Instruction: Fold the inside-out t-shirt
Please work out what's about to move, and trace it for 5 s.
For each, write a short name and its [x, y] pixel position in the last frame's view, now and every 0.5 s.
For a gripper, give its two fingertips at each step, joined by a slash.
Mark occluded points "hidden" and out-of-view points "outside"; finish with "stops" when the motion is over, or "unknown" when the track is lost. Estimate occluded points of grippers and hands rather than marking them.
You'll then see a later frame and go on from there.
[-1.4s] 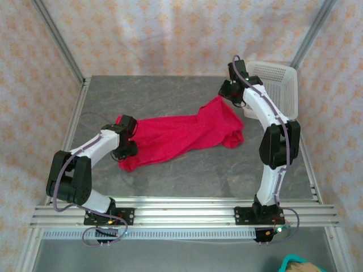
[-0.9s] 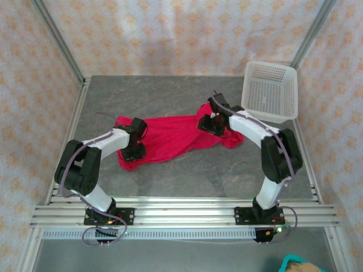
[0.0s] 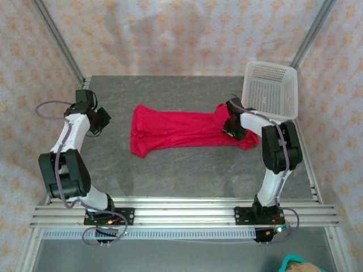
red t-shirt: [192, 129] [192, 129] [192, 129] [192, 129] [192, 128] [192, 128] [192, 128] [192, 128] [191, 126] [191, 123] [190, 120]
robot's left gripper: [106, 123]/[106, 123] [136, 147]/[143, 144] [141, 148]/[148, 145] [137, 150]/[140, 149] [138, 126]/[138, 126] [139, 117]/[139, 117] [128, 112]/[137, 109] [136, 129]/[144, 127] [139, 127]/[144, 126] [138, 126]/[139, 126] [123, 104]/[124, 104]
robot's right gripper: [227, 133]/[234, 136] [227, 132]/[234, 135] [227, 133]/[233, 136] [226, 132]/[233, 135] [227, 131]/[230, 133] [227, 132]/[230, 133] [227, 132]/[229, 133] [226, 132]/[229, 133] [226, 132]/[229, 132] [226, 132]/[229, 132] [231, 121]/[232, 121]

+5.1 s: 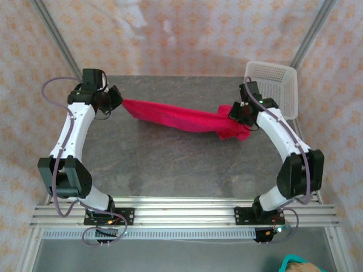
red t-shirt: [190, 120] [185, 129] [180, 138] [180, 138] [176, 95] [177, 102] [180, 119] [182, 124] stops
robot's left gripper: [120, 101]/[121, 101] [113, 103]/[113, 103] [117, 117]/[117, 117] [117, 116]/[117, 116] [93, 65]/[93, 64] [62, 55]/[62, 55] [98, 84]/[99, 84] [104, 119]/[112, 111] [109, 151]/[115, 145] [110, 143]/[113, 139] [108, 144]/[113, 138]
robot's right gripper: [235, 117]/[235, 118] [232, 116]/[243, 120] [231, 147]/[241, 151] [231, 138]/[232, 138] [257, 78]/[257, 79] [285, 76]/[286, 77] [239, 74]/[241, 74] [226, 109]/[238, 113] [228, 142]/[240, 147] [229, 144]/[241, 148] [229, 155]/[241, 160]

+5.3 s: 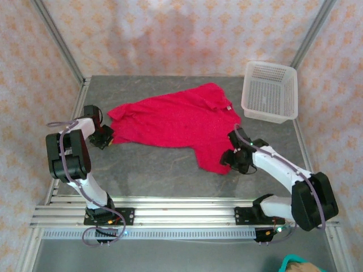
robot's left gripper: [110, 142]/[110, 141] [104, 133]/[104, 132] [109, 132]/[109, 131] [111, 133]/[112, 132] [113, 133]/[113, 133] [113, 134]/[113, 134] [113, 134]/[113, 134] [113, 134]/[113, 134] [113, 135]/[113, 135] [113, 135]/[113, 135] [110, 128]/[110, 127]
robot's right gripper: [224, 163]/[236, 168] [227, 162]/[228, 162] [214, 131]/[215, 131] [214, 130]/[225, 133] [210, 128]/[218, 129] [206, 129]/[212, 129] [205, 130]/[211, 130] [203, 131]/[210, 131] [205, 131]/[211, 131] [208, 132]/[209, 132] [211, 111]/[211, 111]

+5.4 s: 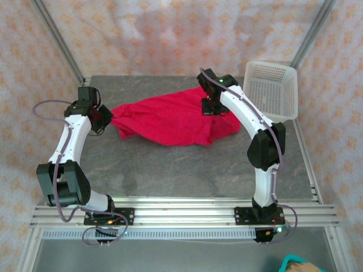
red t-shirt: [179, 117] [178, 103] [175, 79] [172, 125] [171, 107] [176, 101] [181, 103] [180, 124] [180, 124] [179, 127] [179, 129]
robot's left gripper: [107, 121]/[107, 121] [92, 89]/[92, 88] [48, 56]/[48, 55] [61, 68]/[61, 67] [93, 48]/[93, 48] [86, 34]/[86, 33] [115, 134]/[115, 134] [113, 151]/[113, 150] [107, 158]/[107, 158] [98, 164]/[105, 155] [119, 140]/[124, 134]
robot's right gripper: [213, 113]/[213, 113] [230, 79]/[230, 79] [300, 56]/[300, 56] [289, 63]/[290, 63] [242, 35]/[243, 35] [258, 17]/[259, 18] [233, 128]/[234, 128] [233, 150]/[233, 150] [238, 165]/[239, 165] [240, 171]/[247, 178] [226, 142]/[235, 150]

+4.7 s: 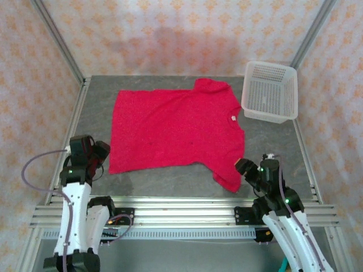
robot's left gripper: [100, 155]/[105, 147] [124, 128]/[128, 123] [114, 114]/[117, 110] [112, 112]/[116, 107] [125, 104]/[130, 99] [128, 111]/[132, 107] [126, 121]/[131, 117] [131, 138]/[136, 135] [137, 134]/[142, 130] stops
robot's right gripper: [238, 163]/[246, 171] [218, 126]/[228, 133] [221, 111]/[230, 118] [219, 114]/[229, 121] [211, 100]/[222, 106] [207, 100]/[217, 106] [206, 129]/[210, 130] [207, 168]/[213, 168] [207, 172]/[213, 172] [208, 173]/[209, 173] [209, 171]/[209, 171]

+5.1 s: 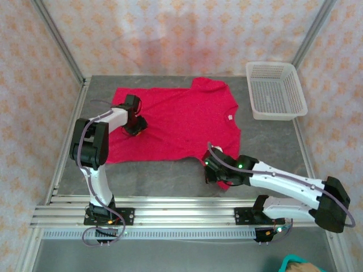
red t-shirt: [176, 125] [175, 127] [173, 128] [172, 129] [171, 130] [170, 130] [170, 130] [168, 125] [166, 118] [162, 113] [158, 114]
robot's left gripper: [139, 132]/[144, 129] [138, 130]/[142, 127] [124, 131]/[130, 127] [111, 142]/[117, 135] [105, 141]/[111, 136] [99, 167]/[105, 161] [100, 165]/[103, 162] [101, 157]/[101, 156] [101, 154]/[101, 154] [75, 104]/[75, 103] [34, 88]/[35, 88]
robot's right gripper: [209, 173]/[209, 173] [205, 180]/[216, 177] [213, 140]/[226, 145] [219, 132]/[231, 136] [216, 129]/[229, 132] [218, 153]/[230, 156] [214, 165]/[227, 167] [216, 184]/[224, 186] [210, 161]/[210, 161] [230, 102]/[231, 102] [287, 85]/[287, 85]

